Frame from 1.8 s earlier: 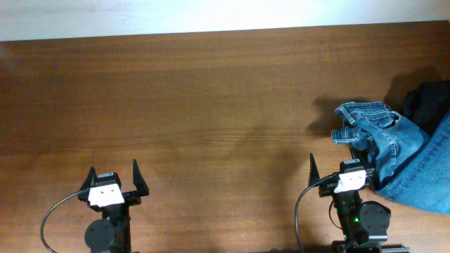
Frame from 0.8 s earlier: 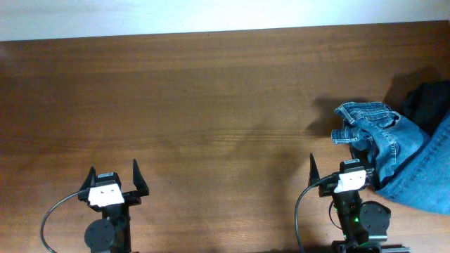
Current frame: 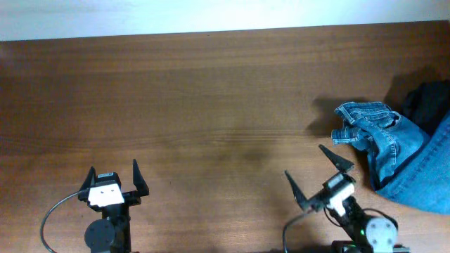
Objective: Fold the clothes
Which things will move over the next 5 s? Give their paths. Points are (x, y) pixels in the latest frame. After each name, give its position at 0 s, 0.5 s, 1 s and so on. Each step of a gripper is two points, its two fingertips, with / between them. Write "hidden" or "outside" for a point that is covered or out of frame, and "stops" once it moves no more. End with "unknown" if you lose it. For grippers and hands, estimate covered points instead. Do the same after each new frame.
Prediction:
robot's left gripper: (94, 168)/(133, 161) (94, 168)/(133, 161) (94, 168)/(133, 161) (94, 168)/(133, 161) (95, 161)/(136, 156) (153, 146)/(184, 172) (212, 120)/(215, 153) (248, 123)/(266, 144) (197, 130)/(229, 132) (179, 134)/(213, 133) (177, 138)/(211, 137)
robot's right gripper: (288, 171)/(321, 146) (294, 165)/(328, 137) (326, 123)/(364, 110) (375, 112)/(418, 120) (404, 121)/(441, 144) (395, 105)/(424, 132) (402, 102)/(428, 132) (424, 116)/(445, 150) (367, 115)/(393, 142) (338, 109)/(348, 140) (355, 107)/(354, 141)

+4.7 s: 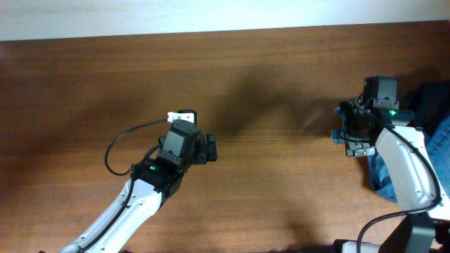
blue jeans: (402, 155) (402, 155) (402, 153) (363, 125) (299, 108) (270, 116) (253, 118) (250, 118) (250, 118) (249, 120) (248, 126)
robot's left gripper: (178, 138)/(211, 137) (177, 139)/(211, 138) (177, 140)/(210, 139) (177, 139)/(210, 138) (139, 147)/(173, 138) (118, 159)/(153, 147) (127, 154)/(161, 142) (169, 109)/(181, 86) (186, 108)/(195, 80) (196, 98)/(196, 98) (195, 97)/(197, 95)
robot's right gripper: (346, 113)/(350, 145) (350, 110)/(350, 142) (347, 127)/(347, 128) (311, 67)/(312, 69) (236, 46)/(237, 47) (169, 61)/(188, 78) (204, 34)/(231, 50) (317, 50)/(340, 78) (322, 65)/(349, 89) (326, 70)/(356, 92) (334, 78)/(365, 101)

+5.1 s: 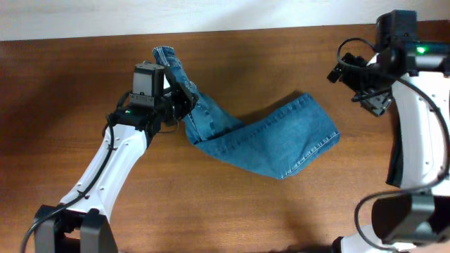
blue jeans: (247, 127) (247, 131) (247, 131) (225, 114) (211, 94) (217, 76) (211, 77) (227, 75) (261, 76) (267, 79) (260, 83)
robot's left gripper: (194, 98)/(195, 97) (191, 106)/(192, 105) (190, 106)/(192, 105) (185, 109)/(187, 108) (188, 47)/(191, 47) outside outside outside outside outside outside
robot's right gripper: (331, 81)/(360, 105) (289, 92)/(313, 116) (286, 94)/(306, 118) (309, 106)/(328, 130) (329, 109)/(349, 133) (337, 113)/(359, 138) (352, 100)/(375, 128) (368, 97)/(387, 129) (370, 96)/(384, 129) (348, 68)/(344, 101) (370, 69)/(364, 102)

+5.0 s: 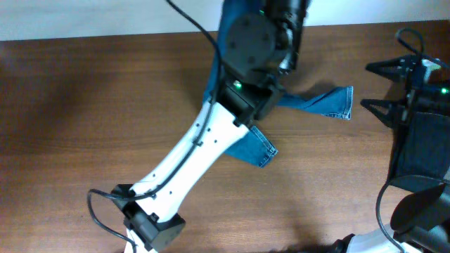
blue jeans: (260, 82) (257, 87) (184, 90) (153, 118) (151, 119) (151, 119) (151, 119) (156, 116) (180, 106) (184, 109) (184, 109)
robot's left gripper: outside outside outside (0, 31)/(43, 11) (55, 68)/(96, 53) (76, 86)/(114, 73) (76, 86)/(114, 73) (76, 86)/(114, 73) (76, 94)/(115, 81) (77, 98)/(115, 85) (87, 122)/(111, 97)
robot's right gripper: (367, 68)/(361, 102) (372, 76)/(371, 109) (372, 76)/(371, 109) (348, 77)/(356, 107) (321, 108)/(345, 133) (316, 105)/(339, 124) (313, 112)/(330, 121) (326, 82)/(326, 82) (365, 39)/(368, 40) (371, 55)/(402, 72) (347, 64)/(375, 84)

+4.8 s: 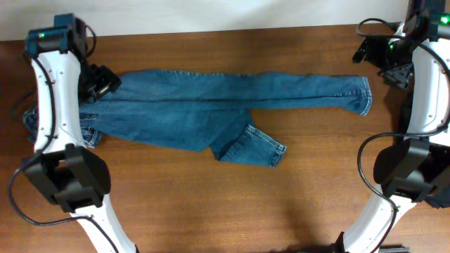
blue jeans: (184, 109) (184, 109) (180, 106) (175, 103) (170, 100) (168, 100) (167, 100) (167, 100) (167, 100) (167, 100) (175, 99)
robot's left gripper: (83, 115)/(112, 92) (92, 113)/(113, 88) (99, 116)/(118, 91) (108, 104)/(108, 104) (85, 72)/(86, 71) (68, 86)/(94, 64) (60, 90)/(90, 68) (61, 92)/(91, 70) stops
robot's right gripper: (352, 61)/(382, 81) (343, 68)/(372, 88) (334, 69)/(363, 88) (325, 69)/(355, 86) (323, 75)/(353, 92) (262, 108)/(294, 115) (242, 152)/(274, 156) (240, 155)/(256, 155) (239, 149)/(253, 148) (246, 146)/(248, 145) (298, 136)/(299, 136)

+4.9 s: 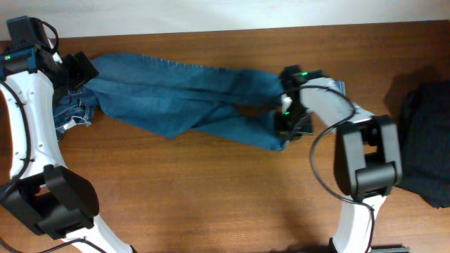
blue jeans: (172, 98) (190, 100) (202, 97) (216, 98) (216, 98) (216, 98) (216, 98) (216, 98) (216, 98) stops
robot's right gripper: (282, 142)/(282, 142) (345, 125)/(345, 126) (365, 118)/(366, 119) (393, 127)/(398, 130) (378, 97)/(411, 115) (337, 92)/(363, 103) (356, 97)/(376, 114) (362, 99)/(378, 114) (373, 107)/(373, 107) (382, 87)/(382, 88) (397, 97)/(398, 98)

